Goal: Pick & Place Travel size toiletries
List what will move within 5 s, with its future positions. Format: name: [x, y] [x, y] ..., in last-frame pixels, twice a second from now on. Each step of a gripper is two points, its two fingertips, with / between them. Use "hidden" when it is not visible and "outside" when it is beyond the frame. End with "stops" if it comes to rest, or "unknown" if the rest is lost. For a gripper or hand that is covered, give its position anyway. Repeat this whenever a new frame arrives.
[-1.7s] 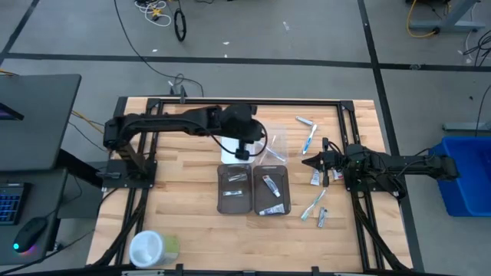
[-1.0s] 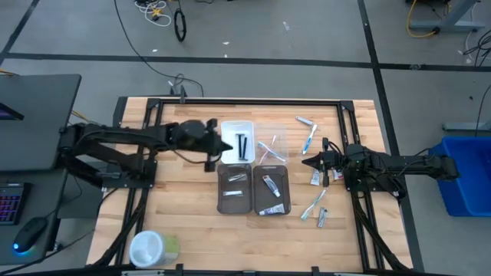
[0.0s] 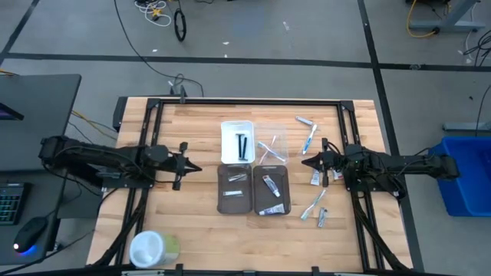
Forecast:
robot's left gripper: [202, 169]/[202, 170] [198, 170]/[198, 171] [196, 168]/[196, 168] [193, 164]/[193, 164] stops

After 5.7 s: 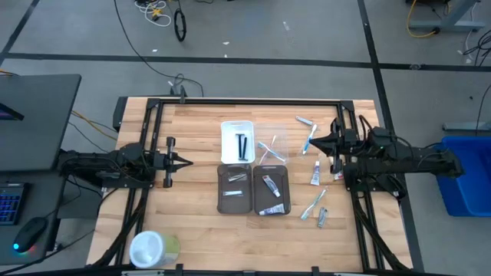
robot's right gripper: [308, 141]/[308, 141] [307, 132]/[307, 131] [306, 122]/[306, 122] [315, 103]/[315, 103] [312, 109]/[312, 109] [309, 111]/[309, 111] [312, 108]/[312, 108] [315, 116]/[315, 116] [308, 130]/[315, 129] [308, 135]/[319, 134] [307, 136]/[317, 136]

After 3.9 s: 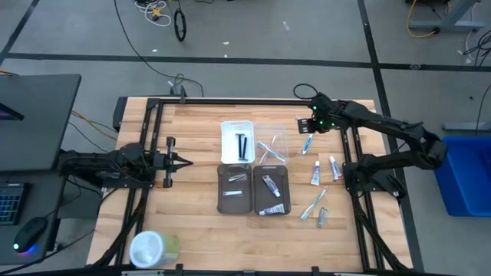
blue wrapped toothbrush: [309, 139] [309, 138] [309, 138] [309, 137] [309, 132] [309, 127] [296, 130] [284, 134] [277, 135] [271, 136] [276, 141]
robot's right gripper: [309, 129]/[314, 129] [308, 134]/[319, 133] [307, 136]/[317, 135] [308, 136]/[315, 136] [312, 135]/[314, 135] [310, 122]/[311, 122] [288, 127]/[288, 126] [281, 134]/[281, 133] [273, 138]/[272, 137] [266, 134]/[266, 133] [273, 138]/[274, 137]

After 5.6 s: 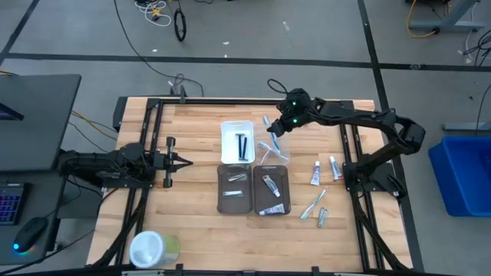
blue wrapped toothbrush: [272, 134] [273, 140] [267, 145] stops
robot's right gripper: [268, 131]/[269, 130] [269, 135]/[272, 134] [269, 134]/[275, 129] [287, 128]/[293, 123] [304, 122]/[312, 116] [306, 122]/[315, 116] [303, 124]/[310, 118] [303, 127]/[309, 121] [304, 126]/[306, 124] [307, 119]/[309, 117] [299, 123]/[300, 120]

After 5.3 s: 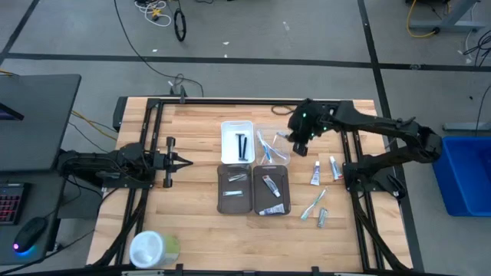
silver nail clipper: [285, 136] [267, 156] [248, 168] [239, 182] [236, 195] [233, 208] stops
robot's right gripper: [290, 141]/[291, 138] [270, 159]/[270, 156] [251, 171]/[251, 167] [241, 190]/[241, 187] [242, 197]/[241, 187] [247, 195]/[244, 182] [258, 187]/[254, 176] [259, 185]/[256, 176] [265, 183]/[262, 175] [273, 183]/[270, 175] [287, 188]/[282, 177]

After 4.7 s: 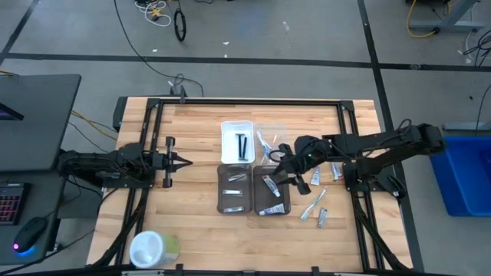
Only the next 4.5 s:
robot's right gripper: [277, 185]/[273, 175] [294, 190]/[289, 178] [301, 197]/[296, 187] [304, 203]/[299, 191] [311, 213]/[303, 203] [313, 216]/[304, 206] [311, 216]/[305, 210] stops

